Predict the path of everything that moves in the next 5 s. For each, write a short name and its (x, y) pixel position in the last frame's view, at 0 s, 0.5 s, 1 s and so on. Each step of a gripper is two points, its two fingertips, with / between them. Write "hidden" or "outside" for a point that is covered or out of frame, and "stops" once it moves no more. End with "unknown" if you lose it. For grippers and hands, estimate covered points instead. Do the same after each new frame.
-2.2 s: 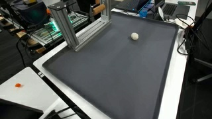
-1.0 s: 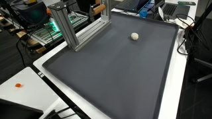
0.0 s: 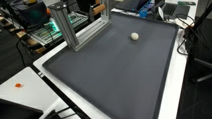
wooden dough roller: (98, 7) (98, 7) (98, 7) (98, 7) (98, 7) (98, 7) (98, 7) (99, 7) (99, 7) (101, 5) (111, 4)

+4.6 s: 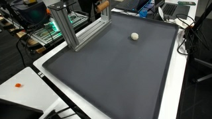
wooden dough roller: (102, 5) (114, 4) (121, 6) (126, 9) (130, 13) (133, 19) (134, 25) (135, 28) (134, 30) (131, 31) (131, 31)
black robot gripper: outside outside outside outside outside outside (132, 15)/(134, 12) (132, 19)/(135, 16) (131, 21)/(134, 18) (129, 22)/(132, 19) (130, 23)/(132, 20)

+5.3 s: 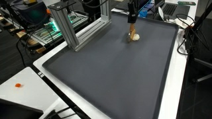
white dough: (136, 37) (136, 37) (138, 37) (139, 37) (140, 37) (140, 36) (141, 36) (143, 37) stops
wooden dough roller: (132, 31) (133, 31) (134, 31) (136, 31) (138, 30) (139, 29) (140, 30) (143, 30) stops
black robot gripper: (132, 23)/(133, 20) (133, 23)/(134, 20) (135, 23)/(136, 20) (136, 23)/(138, 20) (139, 21)/(140, 18) (140, 20)/(141, 17) (141, 21)/(142, 18) (143, 22)/(144, 18) (144, 22)/(145, 19) (142, 22)/(144, 19) (140, 23)/(142, 19)

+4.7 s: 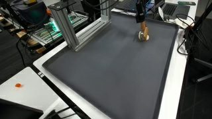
wooden dough roller: (144, 30) (143, 31) (142, 31) (140, 31) (137, 31) (139, 29) (141, 30) (143, 30) (144, 30) (144, 29) (144, 27)
black robot gripper: (141, 22)/(143, 19) (139, 23)/(141, 20) (137, 23)/(140, 20) (135, 23)/(137, 20) (133, 23)/(135, 19) (135, 22)/(137, 18) (137, 22)/(138, 19) (139, 22)/(140, 19) (140, 23)/(141, 19) (140, 21)/(141, 18) (140, 20)/(141, 16)

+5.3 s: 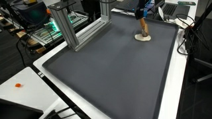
wooden dough roller: (144, 27) (139, 29) (138, 29) (140, 29) (143, 29) (146, 29) (148, 29) (148, 29) (143, 30) (139, 30) (138, 31)
black robot gripper: (140, 19)/(141, 16) (136, 21)/(137, 18) (135, 21)/(136, 18) (136, 22)/(138, 18) (139, 22)/(140, 19) (142, 23)/(143, 19) (143, 23)/(144, 20) (143, 23)/(144, 19) (139, 22)/(141, 19) (136, 22)/(137, 19) (134, 23)/(136, 19)

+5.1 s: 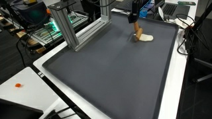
wooden dough roller: (137, 31) (141, 32) (144, 33) (146, 34) (150, 33) (145, 25) (133, 17) (122, 13) (112, 12) (106, 9) (105, 5)
black robot gripper: (133, 23)/(136, 20) (136, 23)/(139, 20) (138, 25)/(143, 21) (140, 26)/(145, 21) (142, 24)/(147, 20) (138, 14)/(143, 10) (132, 4)/(136, 1) outside outside outside outside

